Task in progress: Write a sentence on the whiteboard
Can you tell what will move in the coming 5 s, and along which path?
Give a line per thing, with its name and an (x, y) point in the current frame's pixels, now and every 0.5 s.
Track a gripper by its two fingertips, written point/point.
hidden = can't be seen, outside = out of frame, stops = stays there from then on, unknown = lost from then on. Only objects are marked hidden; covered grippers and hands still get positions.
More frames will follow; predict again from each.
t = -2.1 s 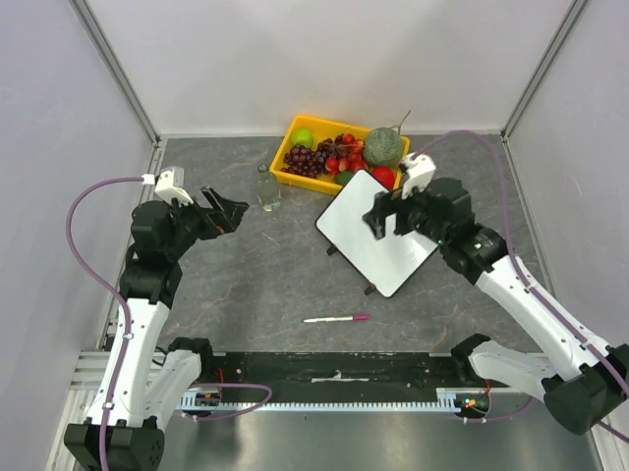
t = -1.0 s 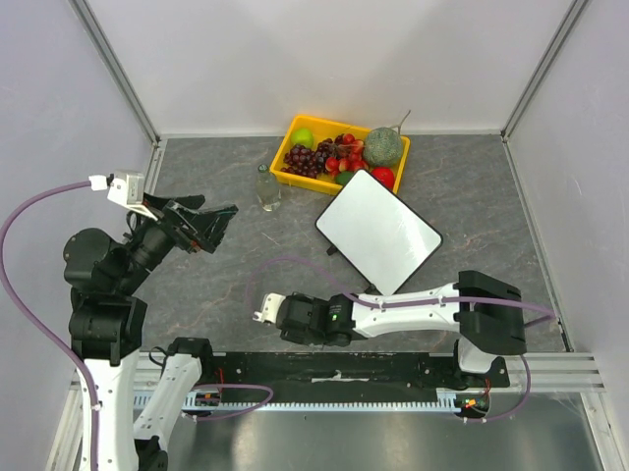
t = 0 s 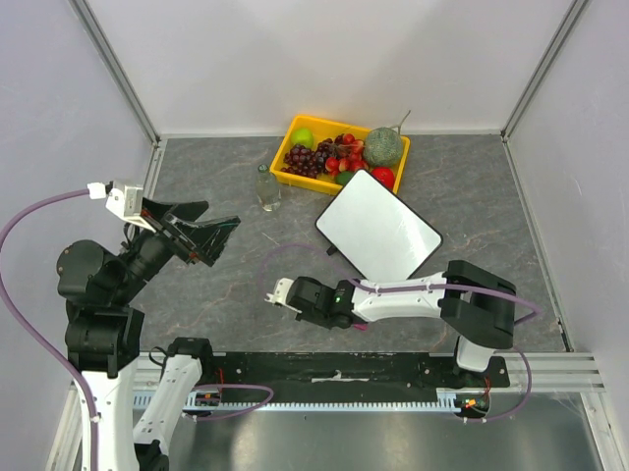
white marker with pink cap: (335, 318) (335, 254) (359, 222) (360, 223) (355, 229) (335, 247) (313, 268) (309, 287) (309, 287) (310, 280) (341, 222)
robot's left gripper: (209, 201)/(236, 214) (222, 205)/(246, 216) (299, 254)/(310, 256) (352, 256)/(363, 260) (359, 250)/(359, 251) (332, 252)/(332, 252) (306, 292)/(306, 292) (300, 308)/(300, 308) (301, 309)/(301, 309) (286, 283)/(302, 300) (272, 232)/(300, 239)
robot's right gripper: (324, 311)/(324, 311) (325, 242)/(325, 242) (369, 208)/(369, 208) (367, 211)/(367, 211) (361, 215)/(361, 215) (353, 221)/(380, 207) (330, 252)/(337, 214) (326, 282)/(316, 263) (323, 279)/(322, 277) (320, 273)/(320, 273) (346, 221)/(346, 221)

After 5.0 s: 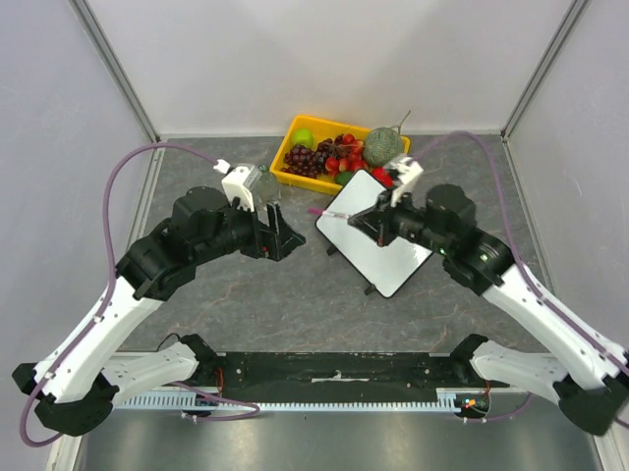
white marker with pink cap: (344, 217) (372, 200) (361, 192) (361, 191) (360, 190) (337, 194) (327, 258) (324, 277) (323, 274) (344, 242) (353, 225)
robot's left gripper: (276, 232)/(303, 238) (324, 218)/(338, 228) (356, 194)/(360, 206) (365, 183)/(366, 188) (363, 183)/(363, 183) (342, 183)/(342, 183) (331, 261)/(331, 261) (330, 275)/(330, 275) (331, 271)/(330, 278) (311, 249)/(324, 265) (335, 246)/(338, 253)
robot's right gripper: (353, 217)/(353, 217) (385, 212)/(385, 212) (374, 205)/(374, 205) (376, 206)/(376, 206) (377, 217)/(371, 214) (369, 224)/(387, 210) (325, 266)/(327, 244) (319, 300)/(315, 292) (315, 291)/(315, 291) (329, 253)/(329, 253) (336, 234)/(336, 234)

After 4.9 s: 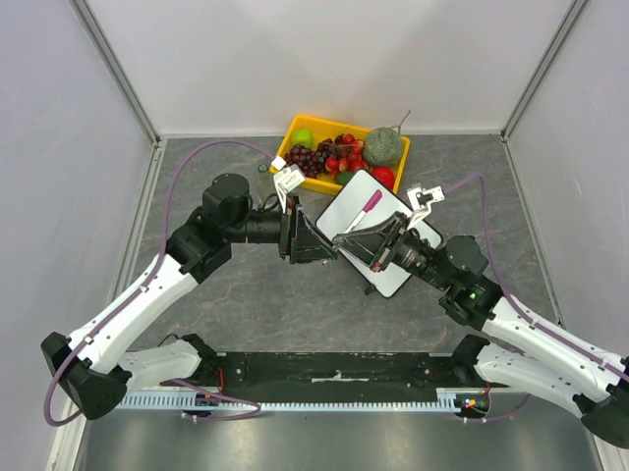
white marker with pink cap: (353, 226) (355, 224) (350, 237) (344, 251) (341, 253) (340, 257) (340, 258) (341, 257) (342, 256) (343, 257) (350, 254)
robot's left gripper: (333, 245)/(337, 254) (339, 251)/(339, 251) (331, 264)/(331, 264) (323, 276)/(323, 276) (321, 279)/(321, 279) (320, 283)/(320, 283) (320, 282)/(320, 282) (321, 282)/(321, 282) (323, 282)/(323, 282) (324, 283)/(324, 283) (315, 259)/(322, 276)
robot's right gripper: (335, 236)/(335, 236) (335, 234)/(339, 230) (328, 245)/(337, 224) (332, 263)/(332, 246) (334, 259)/(334, 251) (334, 261)/(334, 255) (335, 263)/(335, 259) (335, 264)/(335, 260) (335, 264)/(334, 260) (334, 261)/(334, 260) (343, 254)/(343, 253)

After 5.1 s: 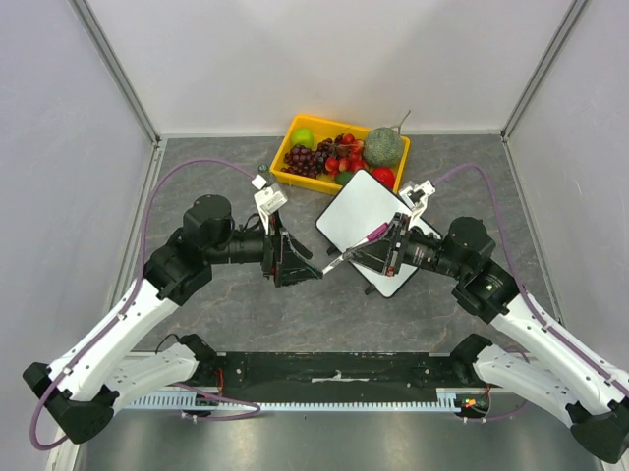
white marker with pink cap: (351, 253) (381, 252) (391, 248) (395, 245) (395, 246) (393, 246) (394, 246) (394, 247) (395, 247) (391, 251) (385, 255)
black-framed whiteboard: (378, 233) (378, 233) (378, 232) (375, 230) (352, 218) (334, 236) (331, 246) (331, 251) stops
robot's left gripper: (313, 255)/(322, 272) (311, 254)/(331, 262) (317, 254)/(335, 261) (331, 248)/(335, 250) (324, 260)/(324, 260) (313, 281)/(313, 281) (320, 295)/(320, 295) (319, 308)/(330, 311) (314, 315)/(337, 322) (288, 260)/(313, 260) (263, 246)/(279, 237)
robot's right gripper: (345, 252)/(346, 251) (373, 253)/(375, 253) (385, 251)/(387, 251) (387, 248)/(390, 247) (387, 247)/(389, 247) (387, 248)/(390, 247) (387, 248)/(390, 248) (387, 249)/(390, 248) (388, 250)/(390, 249) (384, 252)/(387, 252) (379, 256)/(381, 256)

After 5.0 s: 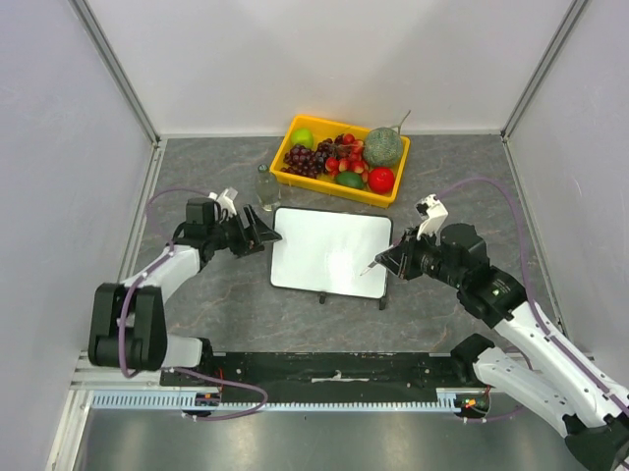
black-framed whiteboard: (331, 253) (333, 251) (336, 250) (338, 252) (332, 233) (343, 230) (355, 227) (354, 232) (352, 238) (349, 244) (350, 244)
robot's left gripper: (265, 246)/(280, 238) (283, 247)/(289, 243) (292, 248)/(292, 248) (294, 248)/(294, 248) (290, 231)/(290, 231) (309, 230)/(309, 230) (317, 226)/(317, 226) (315, 241)/(315, 241) (314, 248)/(314, 248) (309, 266)/(313, 268) (292, 257)/(303, 262)

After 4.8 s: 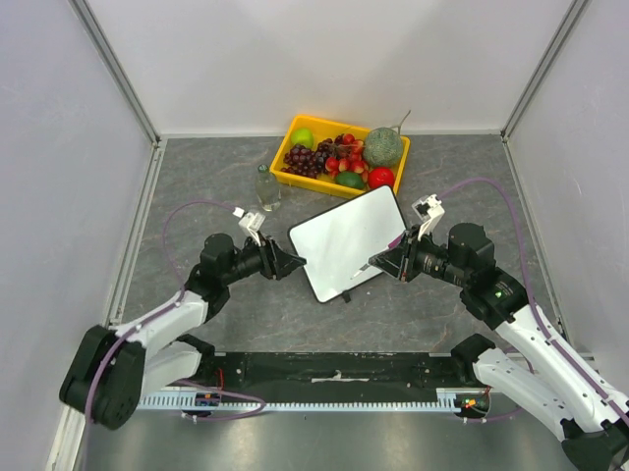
white marker with pink cap: (378, 255) (393, 250) (408, 251) (415, 254) (417, 255) (416, 256) stops
black-framed whiteboard: (350, 244) (350, 244) (351, 242) (352, 241) (352, 241) (352, 239) (353, 237) (353, 234) (354, 231) (354, 236) (354, 251)
robot's left gripper: (295, 255)/(305, 260) (299, 281)/(311, 286) (351, 302)/(357, 306) (366, 308)/(366, 308) (345, 306)/(345, 306) (328, 296)/(328, 296) (333, 300)/(343, 304) (341, 293)/(354, 296) (334, 287)/(348, 289) (336, 285)/(341, 285) (327, 296)/(330, 296)
robot's right gripper: (371, 259)/(373, 258) (387, 247)/(389, 246) (402, 252)/(404, 251) (410, 255)/(413, 255) (411, 256)/(413, 256) (410, 257)/(412, 257) stops

